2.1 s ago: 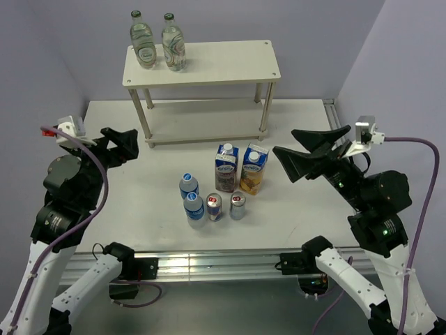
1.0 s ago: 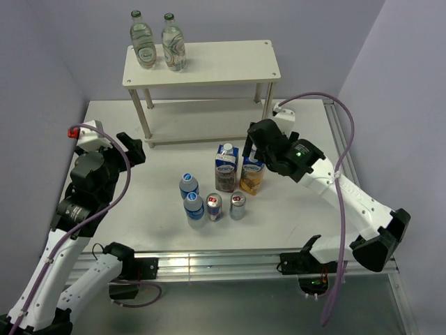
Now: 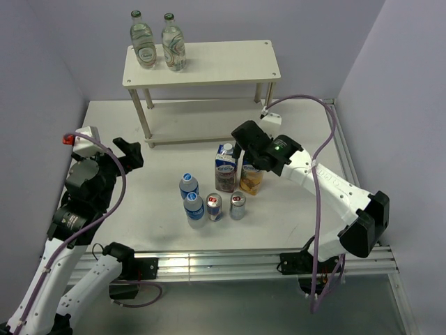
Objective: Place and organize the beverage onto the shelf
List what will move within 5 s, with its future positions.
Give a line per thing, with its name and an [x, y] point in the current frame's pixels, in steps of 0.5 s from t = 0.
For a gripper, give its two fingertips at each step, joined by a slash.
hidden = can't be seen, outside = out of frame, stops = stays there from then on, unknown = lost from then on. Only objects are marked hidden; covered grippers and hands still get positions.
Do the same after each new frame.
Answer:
pineapple juice carton: [254, 170] [254, 169] [254, 166] [258, 121] [268, 82] [269, 56] [268, 41] [264, 37] [264, 33] stops
robot's right gripper: [242, 152]/[267, 158] [248, 156]/[260, 159] [248, 151]/[263, 154] [250, 89]/[268, 92] [259, 65]/[279, 67] [265, 26]/[287, 31] [263, 6]/[285, 13] [266, 4]/[285, 11] [266, 2]/[283, 10] outside outside/[283, 1]

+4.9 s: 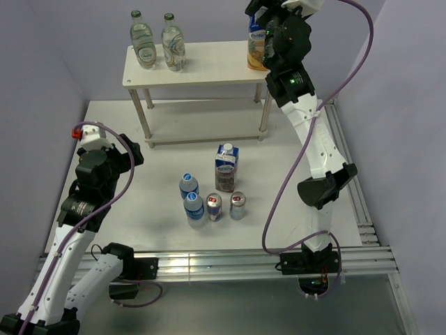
robot's right gripper: outside outside/[279, 4] outside/[280, 3] outside outside/[277, 4] [249, 2]/[276, 12] [247, 22]/[274, 30] [239, 33]/[268, 39] [238, 81]/[267, 87] [219, 156]/[245, 158] [208, 157]/[234, 159]

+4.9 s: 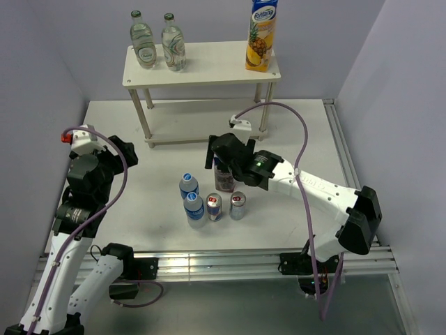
grape juice carton: [225, 167] [226, 167] [226, 167] [223, 146] [227, 105] [229, 63] [241, 50] [232, 45] [229, 38] [231, 35] [226, 37]
robot's right gripper: [210, 158]/[235, 160] [211, 157]/[237, 158] [218, 157]/[235, 158] [212, 131]/[231, 130] [214, 78]/[236, 77] [219, 42]/[243, 42] [237, 22]/[258, 25] [230, 17]/[251, 22] outside/[250, 5] [235, 0]/[255, 6] outside

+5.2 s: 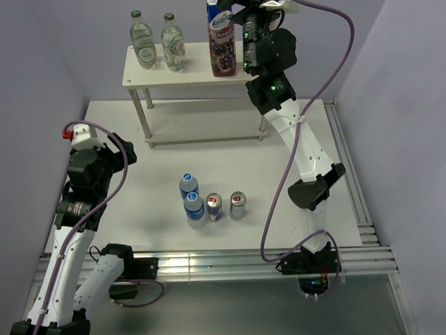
robot's left gripper: [107, 152]/[131, 143] [106, 152]/[131, 143] [106, 152]/[132, 143] [124, 152]/[150, 146] [122, 152]/[148, 146] stops
robot's right gripper: outside outside [214, 81]/[246, 81] [234, 192]/[259, 193] [238, 212]/[262, 213] [225, 206]/[249, 206] [227, 198]/[244, 199] [227, 167]/[242, 169] [232, 122]/[245, 125] [235, 110]/[248, 113] [238, 114]/[250, 117]

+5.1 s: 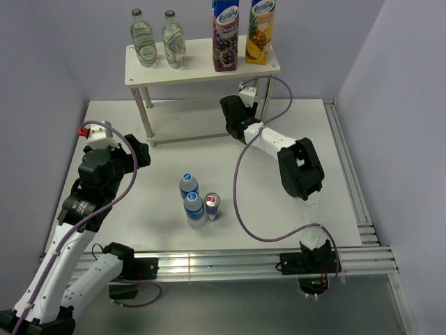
blue and silver can: [213, 207] [213, 207] [213, 207] [213, 207] [213, 207] [213, 207] [213, 207] [213, 206] [219, 186] [224, 163] hidden
robot's right gripper: [238, 113]/[250, 117] [238, 109]/[251, 113] [235, 105]/[255, 111] [238, 119]/[259, 124] [235, 136]/[258, 140] [220, 192]/[244, 187] [210, 226]/[232, 217] [205, 210]/[227, 203] [208, 198]/[223, 194] [212, 136]/[227, 137] [220, 123]/[233, 124]

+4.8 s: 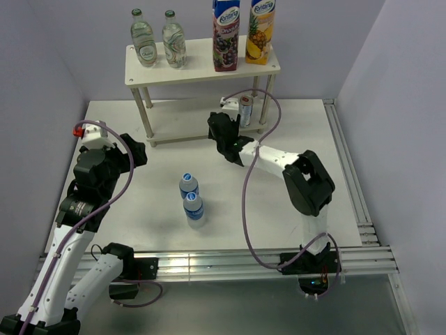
robot's left gripper: [117, 151]/[143, 144] [118, 151]/[144, 144] [118, 151]/[144, 144] [118, 151]/[143, 144] [115, 151]/[140, 144] [140, 172]/[163, 168] [173, 207]/[200, 205] [169, 219]/[195, 217] [186, 204]/[211, 203] [191, 200]/[205, 200] [181, 190]/[199, 188]
robot's right gripper: [216, 127]/[230, 127] [223, 114]/[236, 115] [220, 114]/[234, 115] [219, 119]/[240, 121] [220, 129]/[242, 130] [227, 162]/[252, 160] [252, 179]/[276, 179] [256, 184]/[281, 183] [256, 186]/[281, 185] stops

